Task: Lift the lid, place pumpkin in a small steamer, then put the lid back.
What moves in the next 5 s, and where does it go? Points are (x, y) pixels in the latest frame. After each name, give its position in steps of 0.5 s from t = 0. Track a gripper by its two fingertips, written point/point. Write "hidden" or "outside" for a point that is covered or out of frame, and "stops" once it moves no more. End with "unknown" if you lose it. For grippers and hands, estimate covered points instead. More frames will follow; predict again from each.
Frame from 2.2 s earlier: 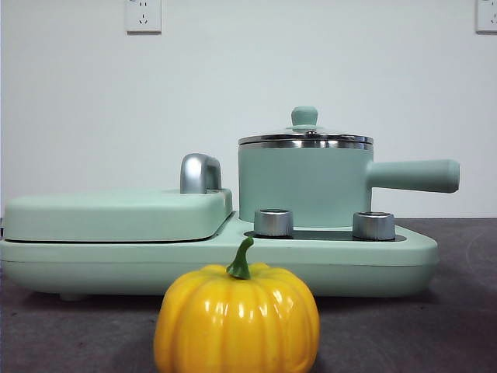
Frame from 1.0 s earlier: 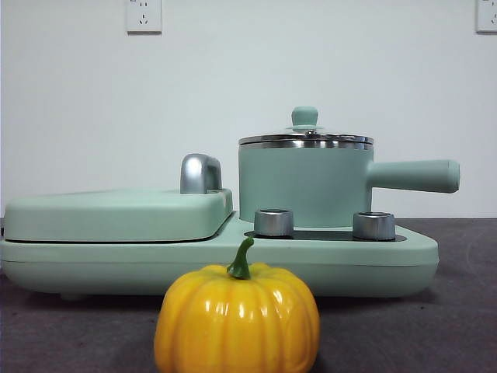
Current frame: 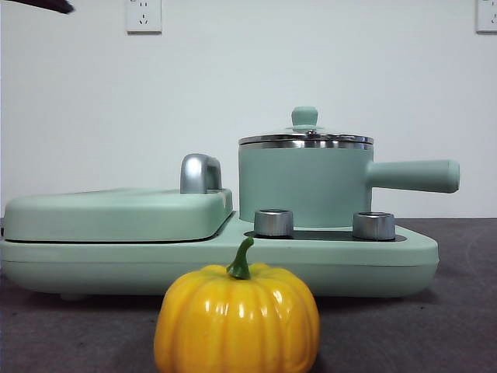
glass lid with green knob: (306, 133) (306, 133) (306, 133) (306, 133) (306, 133) (306, 133) (306, 133) (299, 94) (238, 53) (170, 13) (140, 6)
left gripper: (74, 11)/(105, 0) (165, 17)/(204, 0) (244, 58)/(290, 29) (278, 106)/(325, 80) (288, 124)/(332, 107) (298, 126)/(326, 119) (302, 126)/(324, 123) (294, 81)/(316, 75) outside outside outside
right gripper: outside outside outside outside outside outside outside outside outside (319, 24)/(391, 89) (202, 169)/(312, 209)

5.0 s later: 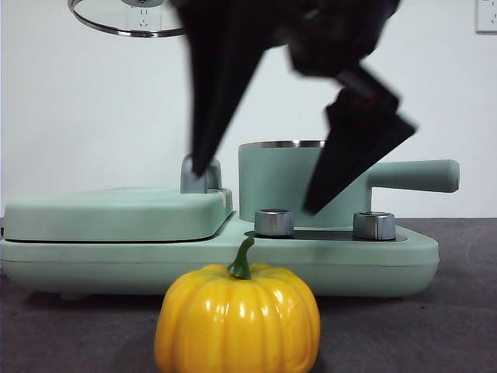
glass lid with green knob: (139, 5) (139, 5) (139, 5) (137, 8) (132, 9) (131, 10) (130, 11) (131, 11) (133, 11) (167, 29) (240, 66)
yellow toy pumpkin: (237, 319) (237, 319) (241, 319) (260, 96) (310, 87) hidden hidden hidden hidden hidden hidden
right gripper: (197, 176)/(308, 214) (150, 297)/(283, 291) (171, 365)/(289, 325) (206, 104)/(299, 112) (274, 92)/(338, 99) (276, 144)/(336, 147) (273, 194)/(330, 194) (270, 177)/(331, 178) (288, 58)/(342, 68) (373, 0)/(426, 5) outside

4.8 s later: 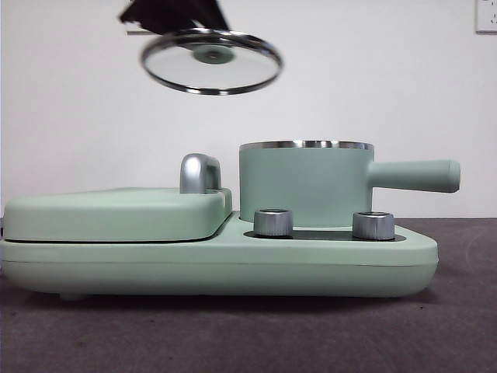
glass lid with green knob: (212, 60) (287, 77) (306, 107) (309, 128) (302, 130) (307, 133) stops
left gripper: (208, 51)/(232, 37) (282, 65)/(306, 54) (301, 96)/(325, 90) (306, 117)/(327, 113) (298, 122)/(320, 119) (303, 125)/(325, 122) (303, 125)/(325, 122) (303, 126)/(326, 123) (297, 127)/(338, 122) (279, 60)/(333, 34) (189, 16)/(237, 0)

